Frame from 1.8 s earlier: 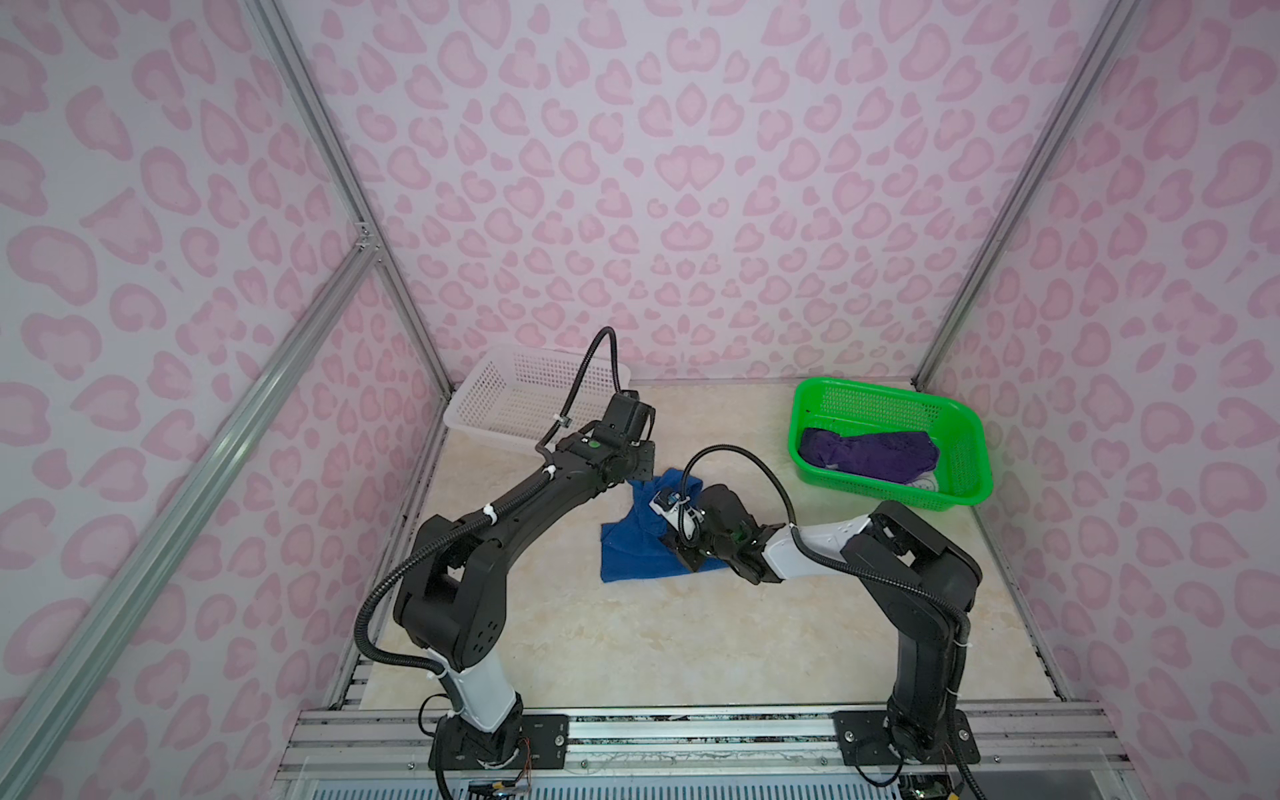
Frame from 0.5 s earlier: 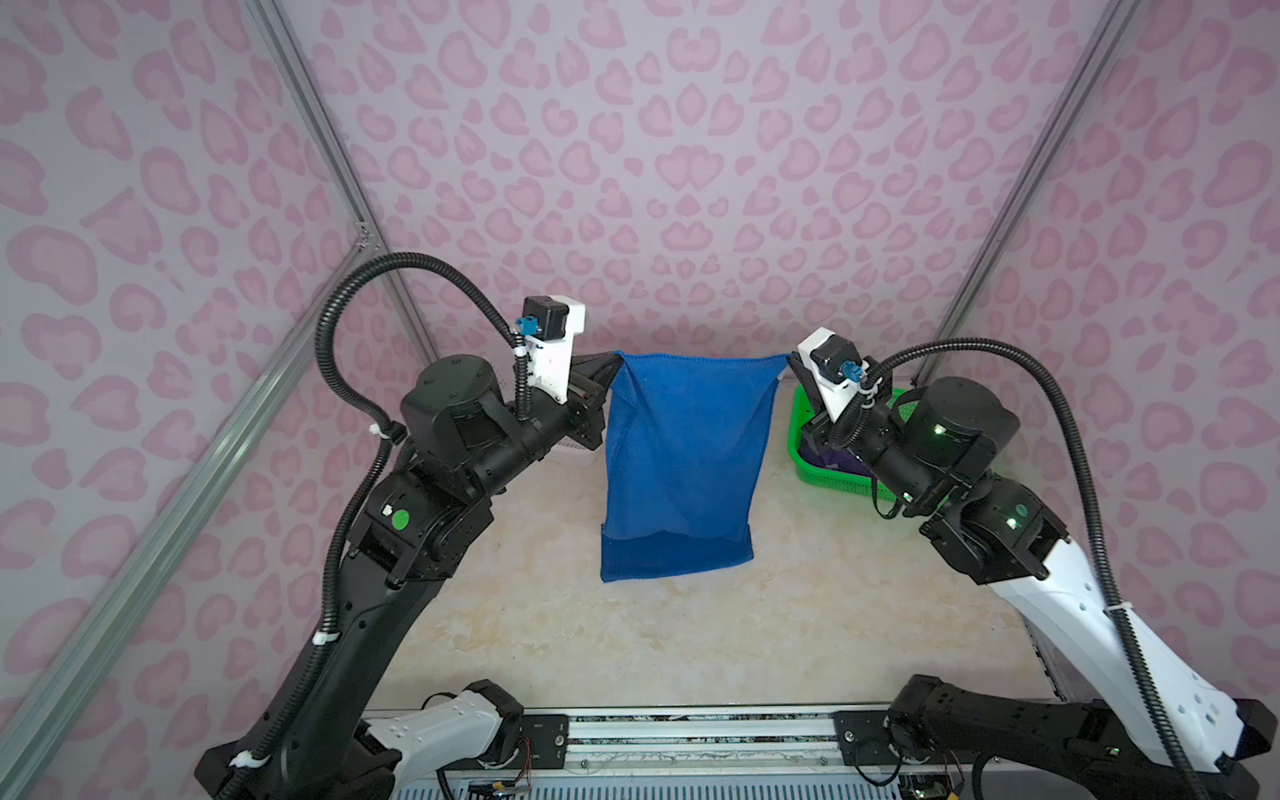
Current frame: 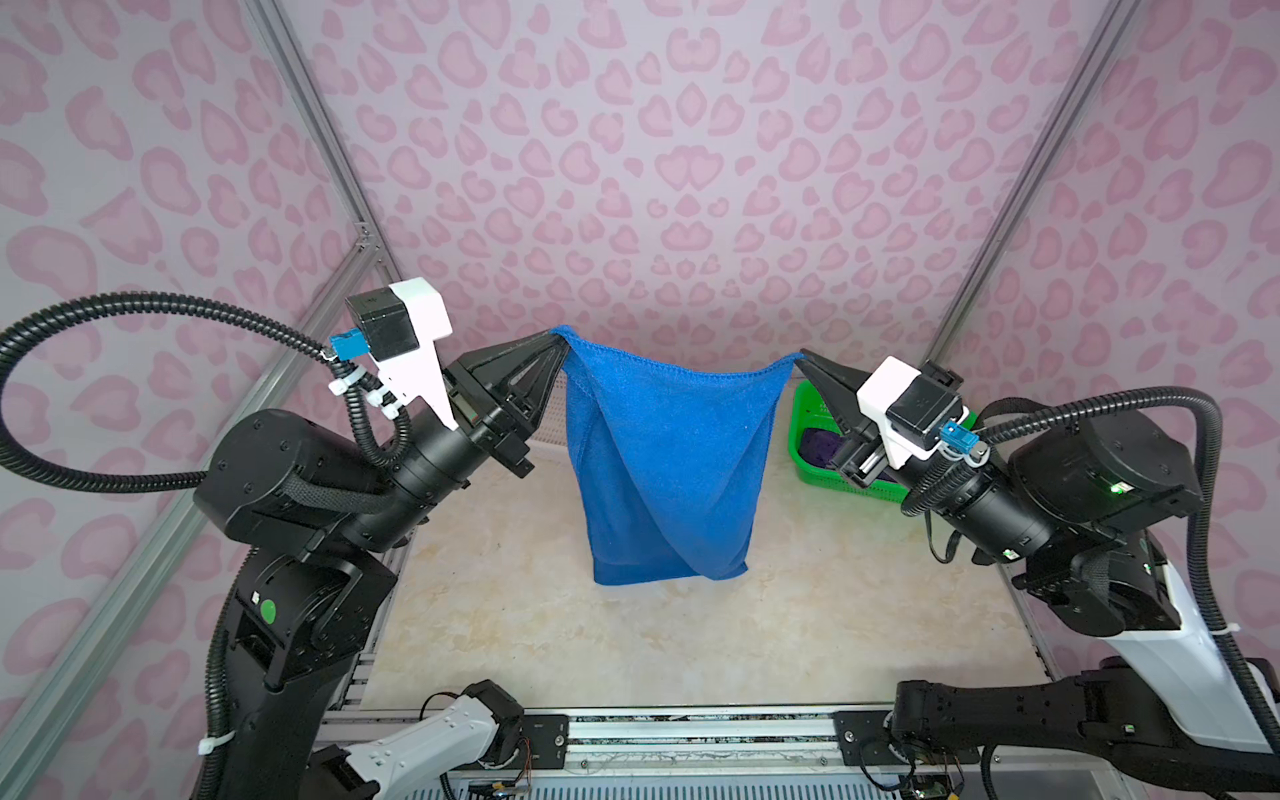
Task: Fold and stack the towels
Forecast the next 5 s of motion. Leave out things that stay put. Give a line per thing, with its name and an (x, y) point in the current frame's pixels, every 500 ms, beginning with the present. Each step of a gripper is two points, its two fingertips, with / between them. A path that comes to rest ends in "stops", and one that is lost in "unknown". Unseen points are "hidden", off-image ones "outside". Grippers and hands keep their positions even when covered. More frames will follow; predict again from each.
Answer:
blue towel: (672, 458) (726, 448) (721, 453) (716, 458) (718, 486) stops
robot's left gripper: (575, 330)/(576, 332) (626, 256)/(627, 257) (650, 288)/(651, 289) (650, 351)/(651, 351) (658, 456)/(659, 456) (661, 448)/(662, 448) (658, 413)/(659, 413) stops
robot's right gripper: (795, 355)/(797, 353) (847, 254)/(848, 253) (800, 302)/(801, 301) (781, 363)/(781, 363) (781, 431)/(782, 430) (772, 459)/(772, 458) (750, 466)/(757, 458) (695, 490)/(708, 475) (659, 488)/(677, 476) (667, 477)/(678, 474) (726, 444)/(727, 444)

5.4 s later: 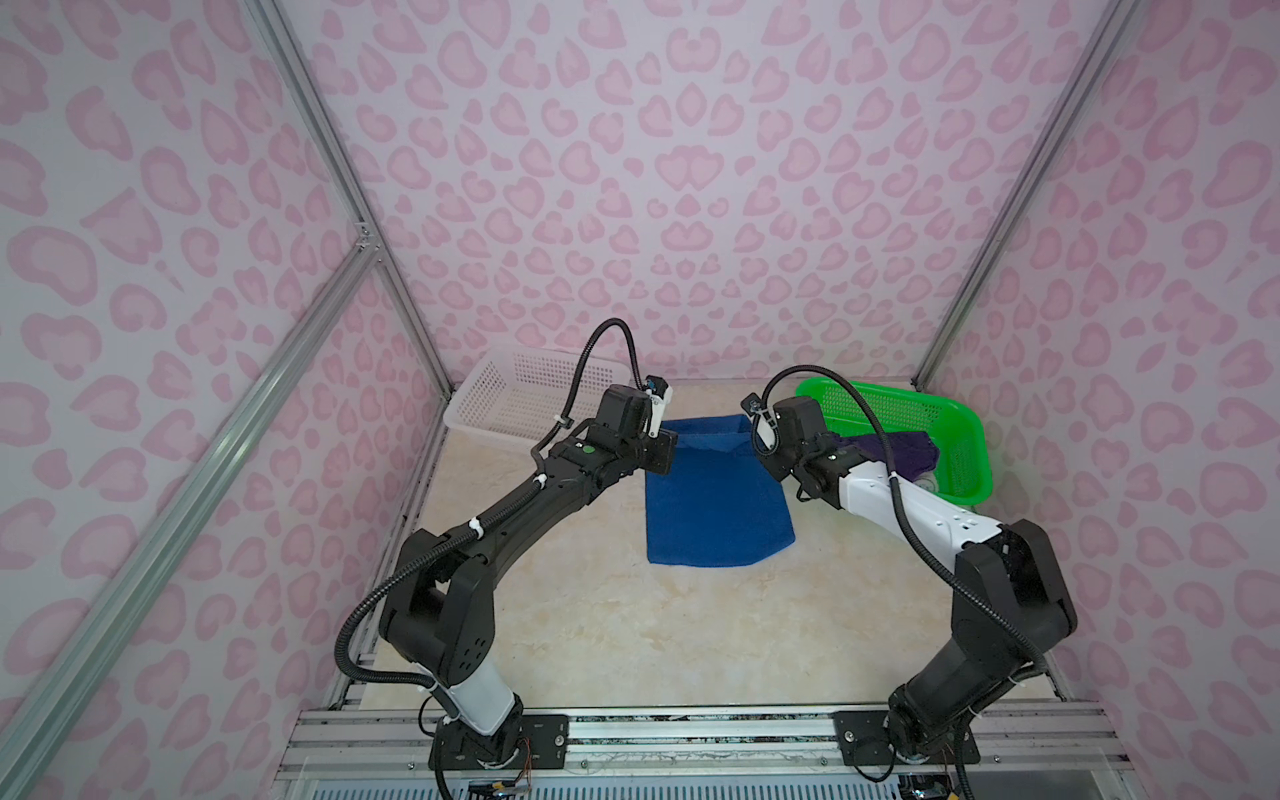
blue towel: (716, 494) (714, 496) (714, 502) (714, 504) (713, 506) (712, 508) (705, 526) (699, 544) (692, 562) stops
robot's left gripper: (670, 441)/(671, 441) (673, 498)/(674, 498) (669, 536)/(670, 537) (646, 524)/(686, 540) (621, 485)/(669, 493) (602, 471)/(648, 467) (598, 478)/(646, 474) (597, 475)/(637, 469) (598, 488)/(631, 483) (608, 479)/(631, 474) (615, 483)/(631, 479)
robot's right gripper: (775, 439)/(776, 438) (781, 510)/(781, 509) (776, 548)/(776, 547) (773, 557)/(782, 538) (725, 526)/(740, 515) (693, 561)/(708, 550) (669, 617)/(684, 601) (688, 582)/(707, 563) (728, 489)/(750, 478) (728, 468)/(749, 460) (728, 476)/(749, 469)

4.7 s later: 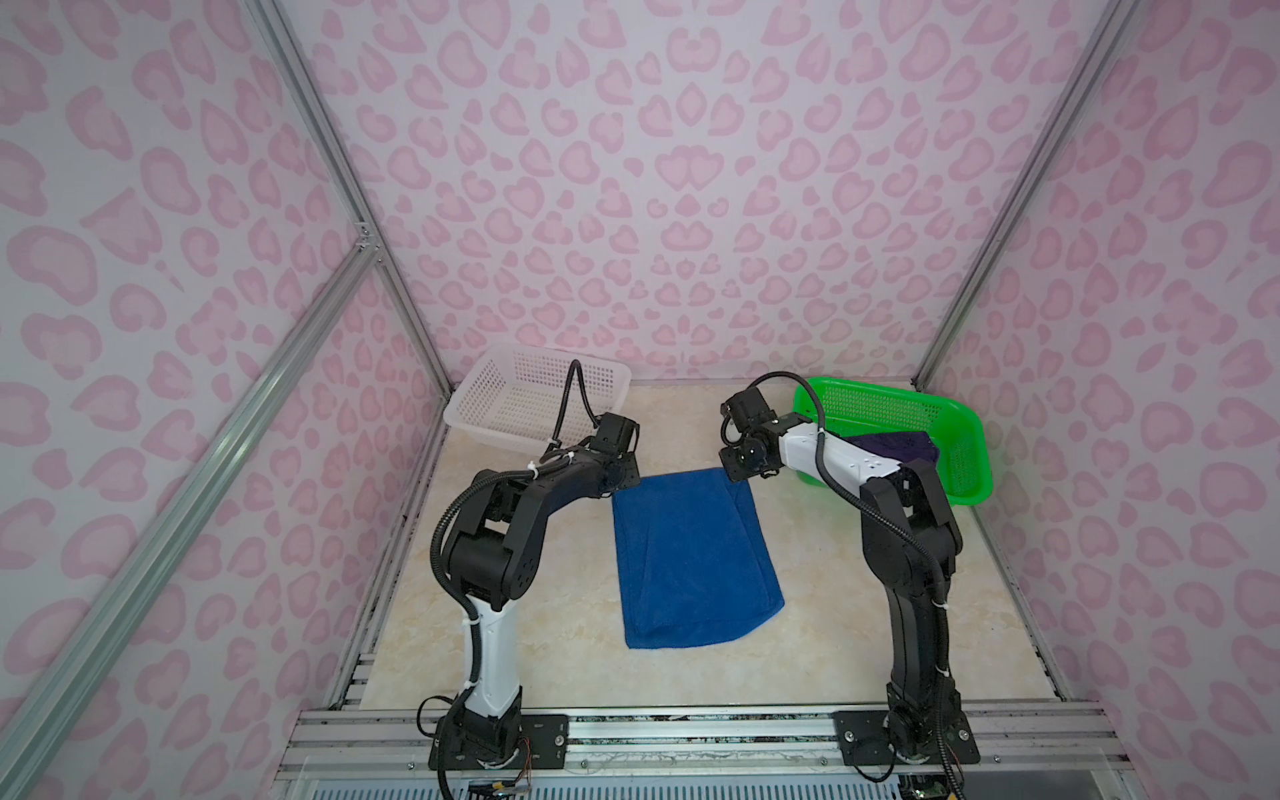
blue towel: (692, 562) (692, 562) (694, 562) (698, 561) (702, 560) (702, 560) (702, 554) (700, 531) (698, 546) (696, 560) (695, 567)
robot's left gripper: (611, 479)/(631, 475) (615, 486)/(631, 482) (608, 487)/(632, 481) (617, 486)/(640, 481) (623, 477)/(641, 474) (641, 475)/(644, 474) (639, 465)/(640, 465) (633, 444)/(634, 444) (625, 466)/(626, 466) (615, 509)/(616, 509) (607, 538)/(608, 538)
robot's right gripper: (728, 470)/(749, 462) (729, 479)/(749, 472) (732, 475)/(736, 474) (738, 477)/(739, 477) (755, 488)/(755, 488) (755, 488)/(756, 488) (759, 480)/(760, 480) (768, 465)/(769, 464) (759, 506)/(760, 506) (761, 562)/(761, 562) (764, 589)/(764, 589)

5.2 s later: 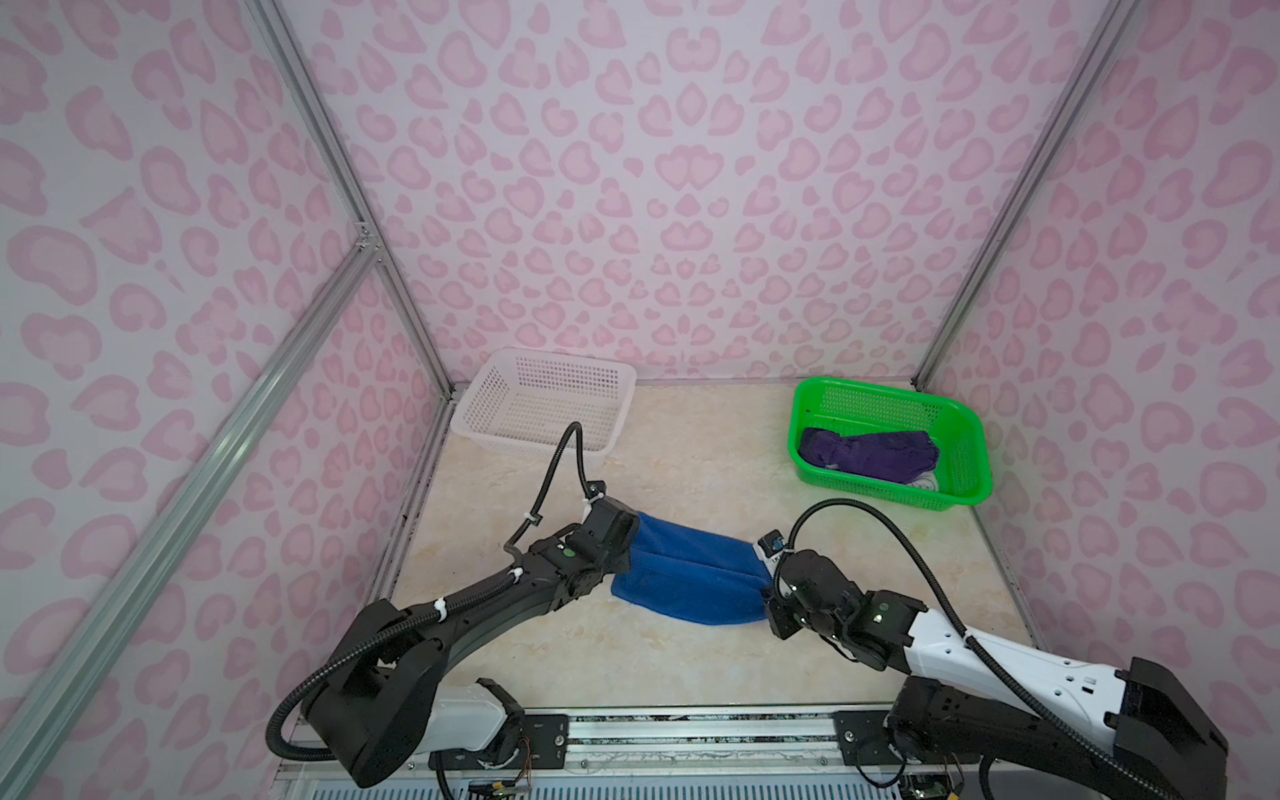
blue towel: (694, 570) (696, 585) (698, 588) (694, 577) (696, 565) (692, 557) (681, 555) (679, 548) (688, 534) (674, 510) (641, 437)
robot's left gripper: (606, 543)/(607, 543) (584, 558)/(618, 557) (586, 540)/(631, 538) (595, 549)/(643, 544) (608, 565)/(653, 555) (621, 555)/(662, 542) (639, 560)/(667, 551) (655, 562)/(658, 561) (645, 513)/(647, 513) (643, 469)/(645, 470) (628, 391)/(630, 392)
robot's right gripper: (763, 593)/(764, 592) (749, 645)/(769, 628) (751, 618)/(766, 609) (756, 610)/(772, 604) (758, 572)/(778, 565) (741, 565)/(764, 557) (724, 563)/(739, 557) (719, 559)/(733, 554) (747, 542)/(773, 535) (760, 549)/(786, 541) (745, 555)/(769, 546)

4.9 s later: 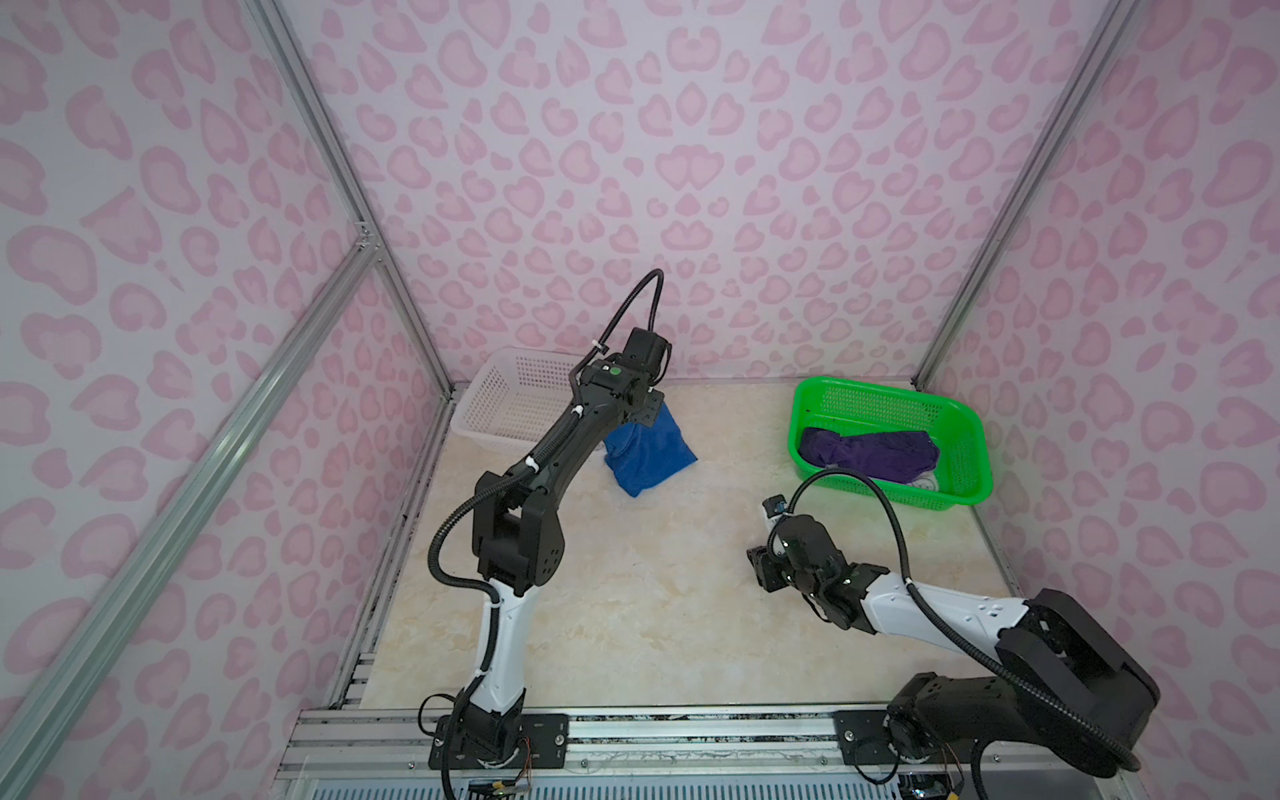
blue towel: (648, 448) (615, 417) (587, 406) (570, 401) (537, 398) (515, 410) (508, 414) (524, 417) (541, 422) stops
white plastic basket: (546, 402) (540, 403) (525, 403) (508, 402) (497, 402) (496, 402) (496, 402) (513, 404) (535, 410) stops
robot's left gripper: (634, 405)/(636, 406) (581, 385)/(583, 386) (539, 385)/(541, 386) (518, 370)/(520, 371) (488, 371)/(490, 372) (477, 378)/(493, 387) (463, 379)/(499, 398) (520, 422)/(560, 435) (554, 429)/(595, 438) (524, 439)/(566, 439) (519, 418)/(565, 414)
robot's right gripper: (749, 554)/(774, 546) (731, 556)/(755, 547) (709, 552)/(732, 542) (699, 550)/(721, 538) (689, 545)/(710, 532) (680, 546)/(701, 533) (681, 550)/(702, 535) (689, 546)/(710, 531) (701, 545)/(723, 529) (708, 530)/(731, 514) (728, 490)/(754, 477)

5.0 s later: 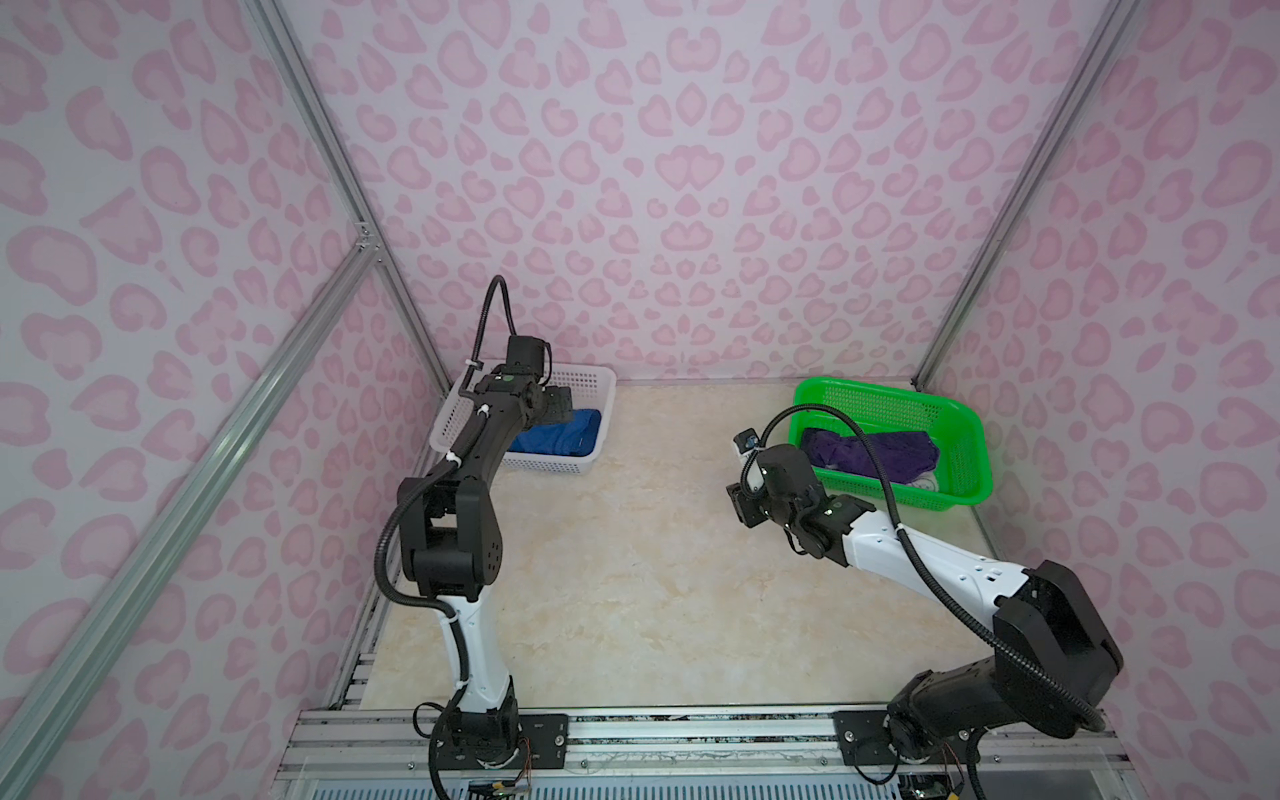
purple towel: (870, 454) (870, 454) (865, 452) (859, 449) (810, 430) (720, 479) (676, 530) (686, 537) stops
robot's left gripper: (517, 413)/(563, 408) (542, 409)/(593, 406) (617, 449)/(662, 458) (623, 458)/(669, 468) (618, 464)/(665, 474) (605, 467)/(653, 477) (596, 487)/(645, 497) (623, 497)/(669, 512) (692, 513)/(732, 536) (718, 516)/(731, 522) (723, 492)/(724, 492)
robot's right gripper: (729, 489)/(755, 476) (783, 442)/(814, 436) (811, 434)/(834, 434) (834, 423)/(836, 423) (820, 372)/(821, 371) (719, 408)/(720, 407) (718, 465)/(718, 465) (750, 480)/(773, 476) (784, 502)/(809, 499) (790, 510)/(815, 507) (778, 513)/(801, 508)

